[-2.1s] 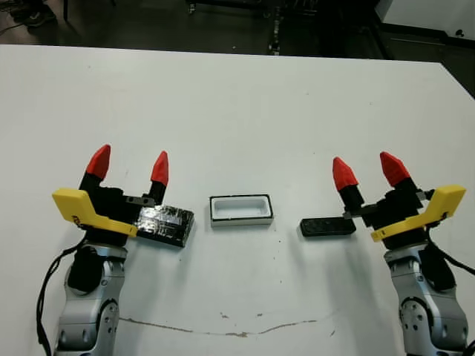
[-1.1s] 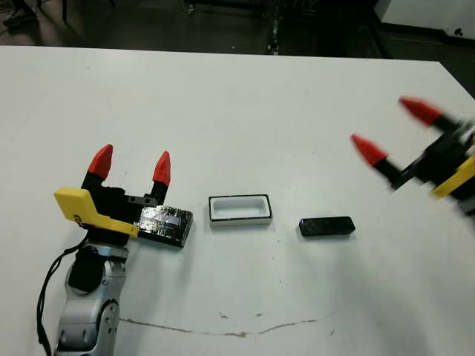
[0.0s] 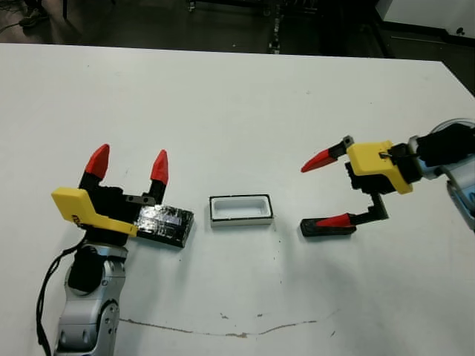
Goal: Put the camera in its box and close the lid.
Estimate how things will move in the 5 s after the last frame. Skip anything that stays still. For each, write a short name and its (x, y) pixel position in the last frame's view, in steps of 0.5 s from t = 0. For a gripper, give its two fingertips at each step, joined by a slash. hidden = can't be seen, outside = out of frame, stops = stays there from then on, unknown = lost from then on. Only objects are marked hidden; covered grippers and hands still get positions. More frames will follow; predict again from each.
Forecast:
small black camera: (327, 226) (327, 226) (328, 227) (328, 228) (327, 222) (316, 189) (305, 156) (265, 170) (246, 185) (239, 192) (240, 198)
right gripper: (315, 224)/(301, 171) (332, 235)/(316, 191) (331, 238)/(317, 201) (329, 241)/(318, 212) (326, 236)/(317, 213) (313, 202)/(309, 179) (300, 167)/(301, 145) (262, 181)/(261, 161) (244, 196)/(241, 176) (237, 202)/(235, 183) (238, 208)/(236, 190)

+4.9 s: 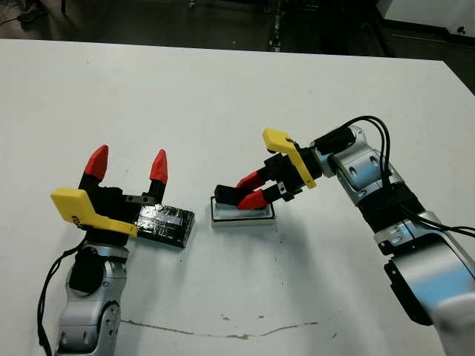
small black camera: (239, 197) (243, 203) (244, 204) (243, 205) stops
left gripper: (105, 145)/(163, 150) (105, 145)/(163, 150) (105, 146)/(162, 151) (105, 147)/(161, 151) (104, 146)/(161, 151) (102, 144)/(160, 150) (102, 133)/(158, 150) (125, 119)/(157, 168) (151, 142)/(136, 199) (172, 170)/(150, 219) (176, 187)/(154, 234)
right gripper: (237, 207)/(235, 189) (240, 214)/(239, 195) (242, 215)/(240, 196) (247, 204)/(248, 180) (256, 186)/(261, 152) (278, 170)/(291, 134) (343, 163)/(369, 157) (365, 175)/(377, 175) (367, 177)/(370, 176) stops

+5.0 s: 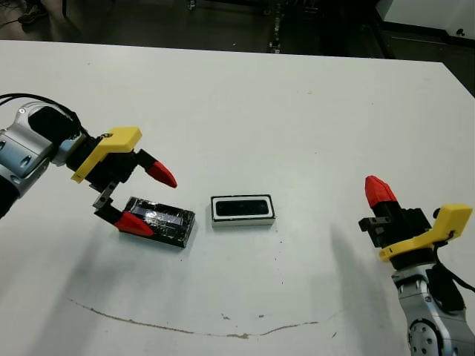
glossy black box lid: (155, 222) (155, 222) (155, 222) (155, 222) (155, 222) (156, 222) (160, 214) (166, 202) (175, 197) (184, 192) (193, 190)
left gripper: (176, 187)/(154, 234) (171, 193)/(149, 239) (165, 200)/(144, 245) (164, 207)/(144, 249) (164, 207)/(145, 246) (161, 207)/(148, 240) (159, 200)/(153, 231) (162, 189)/(162, 219) (169, 185)/(175, 213) (177, 182)/(187, 208) (184, 181)/(198, 206)

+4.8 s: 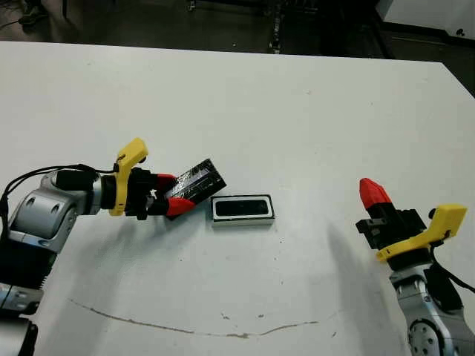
glossy black box lid: (190, 189) (198, 191) (210, 198) (217, 203) (222, 203) (229, 199) (233, 200) (238, 200) (242, 202) (246, 203) (242, 203)
left gripper: (181, 180)/(195, 205) (189, 182)/(202, 208) (202, 188)/(213, 215) (209, 193)/(217, 220) (213, 192)/(221, 222) (221, 190)/(229, 220) (228, 189)/(235, 220) (234, 189)/(241, 220) (239, 189)/(247, 220) (245, 190)/(253, 220) (240, 189)/(250, 220)

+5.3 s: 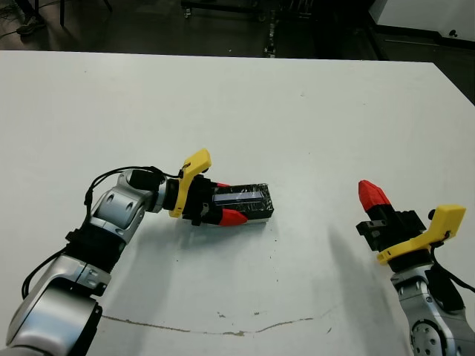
left gripper: (235, 189)/(247, 220) (234, 189)/(246, 220) (229, 187)/(240, 228) (220, 186)/(229, 227) (192, 176)/(205, 216) (153, 159)/(172, 199) (182, 140)/(208, 170) (219, 141)/(243, 159) (245, 171)/(252, 178) (249, 184)/(252, 186) (246, 179)/(249, 182)

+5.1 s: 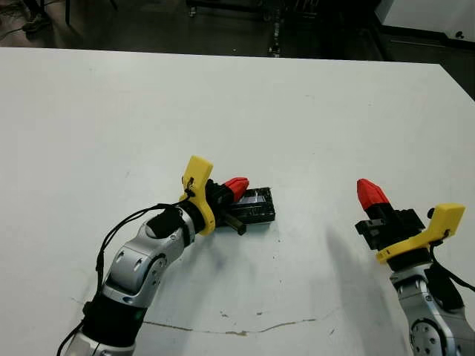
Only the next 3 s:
left gripper: (246, 178)/(249, 181) (259, 181)/(262, 184) (268, 181)/(271, 184) (250, 179)/(253, 182) (209, 156)/(213, 159) (164, 119)/(168, 121) (135, 143)/(140, 145)
right gripper: (358, 180)/(362, 179) (358, 181)/(362, 179) (360, 181)/(364, 180) (361, 181)/(364, 180) (360, 180)/(364, 179) (360, 179)/(364, 178) (383, 159)/(387, 157)

